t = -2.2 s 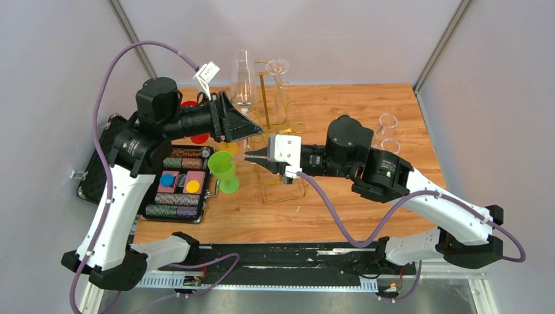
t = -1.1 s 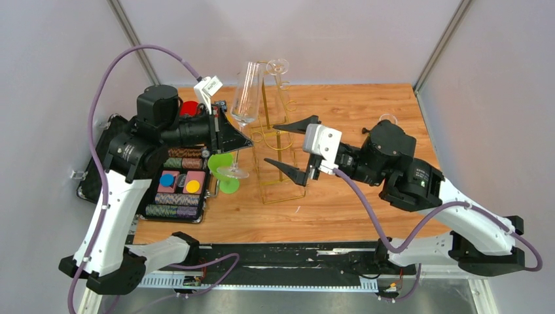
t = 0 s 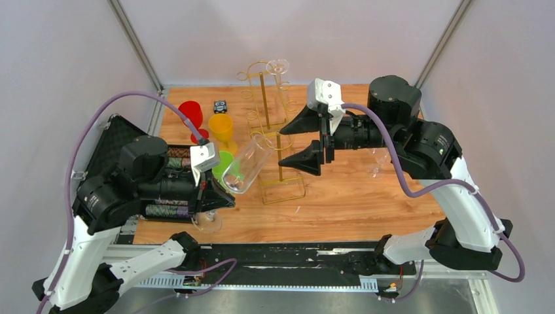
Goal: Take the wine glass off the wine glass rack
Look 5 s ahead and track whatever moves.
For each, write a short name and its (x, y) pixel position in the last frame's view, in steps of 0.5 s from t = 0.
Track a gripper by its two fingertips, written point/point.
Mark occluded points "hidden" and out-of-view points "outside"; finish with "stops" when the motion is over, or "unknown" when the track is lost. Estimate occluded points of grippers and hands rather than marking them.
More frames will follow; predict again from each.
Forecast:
clear straight-sided wine glass: (240, 175) (245, 184) (248, 184) (248, 186) (259, 191) (278, 197) (319, 196) (351, 175) (361, 156) (363, 140) (362, 137)
robot's left gripper: (236, 202)/(236, 202) (236, 210)/(236, 210) (239, 208)/(239, 208) (239, 209)/(239, 209) (238, 196)/(242, 217) (236, 188)/(243, 213) (234, 186)/(242, 212) (233, 179)/(243, 206) (233, 175)/(246, 201) stops
robot's right gripper: (279, 160)/(281, 132) (281, 176)/(278, 149) (275, 179)/(271, 162) (272, 176)/(271, 173) (272, 182)/(272, 180) (290, 190)/(290, 188) (324, 189)/(325, 188) (353, 162)/(355, 162) (361, 142)/(363, 142) (364, 125)/(365, 125) (364, 118)/(372, 118)

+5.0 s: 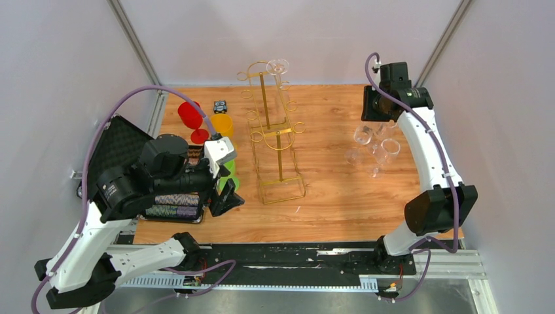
robot's left gripper: (231, 175)/(244, 201) (231, 173)/(246, 199) (229, 167)/(248, 188) (219, 141)/(245, 150) (216, 118)/(238, 121) (227, 105)/(246, 107) (234, 104)/(253, 105) stops
robot's right gripper: (364, 118)/(372, 118) (369, 87)/(385, 87) (346, 68)/(361, 70) (322, 58)/(333, 61) (312, 56)/(320, 58) (306, 55)/(313, 58) (300, 60)/(306, 63) (290, 64)/(296, 68) (285, 59)/(290, 64) (284, 58)/(289, 63) (283, 63)/(288, 68)

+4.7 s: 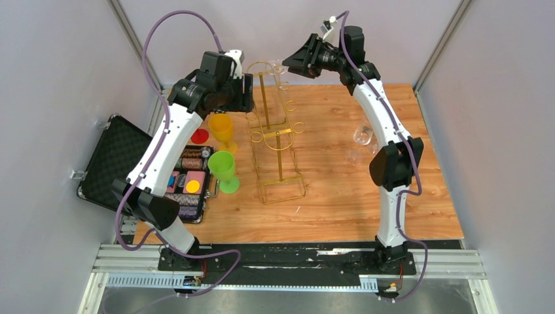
clear tulip-shaped wine glass: (280, 86) (280, 86) (279, 86) (280, 85) (280, 84) (279, 80) (278, 76) (277, 72) (284, 71) (295, 71) (306, 71)
robot's left gripper: (235, 105)/(253, 106) (235, 105)/(253, 106) (233, 105)/(252, 106) (233, 105)/(252, 106) (233, 105)/(252, 106) (233, 105)/(252, 106) (233, 105)/(251, 107) (232, 104)/(251, 106) (229, 103)/(251, 105) (225, 102)/(249, 104) (221, 104)/(247, 107)
robot's right gripper: (284, 62)/(289, 68) (279, 62)/(284, 67) (277, 63)/(282, 67) (277, 63)/(283, 67) (278, 62)/(283, 66) (280, 62)/(282, 63) (278, 62)/(278, 62) (281, 57)/(282, 57) (290, 55)/(290, 55) (299, 55)/(299, 55) (312, 59)/(313, 60)

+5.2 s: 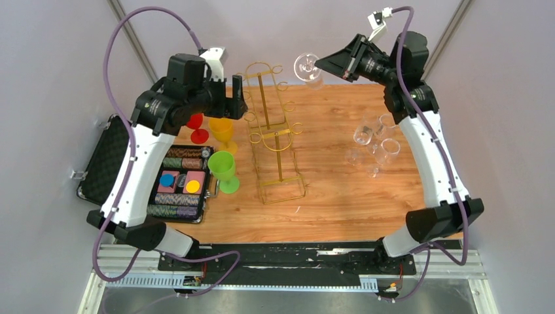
clear tulip-shaped wine glass: (310, 70) (302, 81) (276, 96) (259, 108) (241, 103) (243, 90) (249, 91) (257, 113) (258, 146) (250, 190) (250, 196)
robot's left gripper: (221, 105)/(247, 109) (231, 108)/(253, 110) (227, 109)/(244, 107) (238, 111)/(250, 105) (246, 113)/(255, 107) (252, 113)/(254, 112) (255, 116)/(255, 116) (255, 137)/(255, 137) (249, 168)/(249, 169) (236, 209)/(236, 211) (236, 213)/(236, 215)
robot's right gripper: (317, 62)/(318, 62) (311, 74)/(312, 74) (289, 97)/(289, 96) (273, 123)/(273, 121) (255, 136)/(255, 134) (251, 139)/(251, 137) (260, 155)/(263, 131) (275, 154)/(283, 126) (288, 162)/(295, 132) (295, 189)/(294, 157) (288, 202)/(281, 175)

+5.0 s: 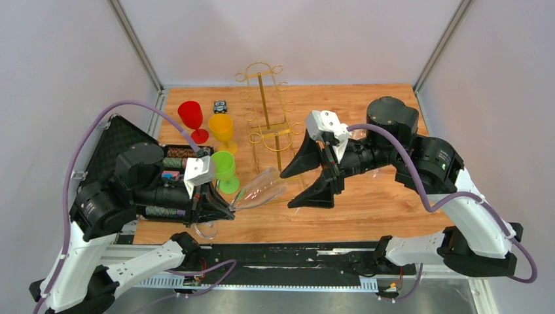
clear tulip-shaped wine glass: (250, 196) (250, 195) (257, 196) (281, 202) (319, 197) (346, 172) (353, 161) stops
robot's left gripper: (236, 213)/(236, 215) (238, 211)/(238, 212) (236, 196)/(238, 221) (233, 186)/(239, 216) (232, 184)/(239, 213) (232, 183)/(239, 213) (232, 182)/(240, 211) (233, 181)/(241, 210) (233, 181)/(241, 211) (234, 180)/(243, 208) (231, 168)/(247, 192)
robot's right gripper: (287, 202)/(281, 176) (273, 194)/(272, 189) (272, 195)/(272, 194) (298, 206)/(298, 204) (324, 199)/(325, 198) (346, 172)/(348, 172) (357, 157)/(358, 157) (352, 157)/(353, 157) (350, 156)/(356, 156) (348, 133)/(363, 133) (339, 129)/(366, 127)

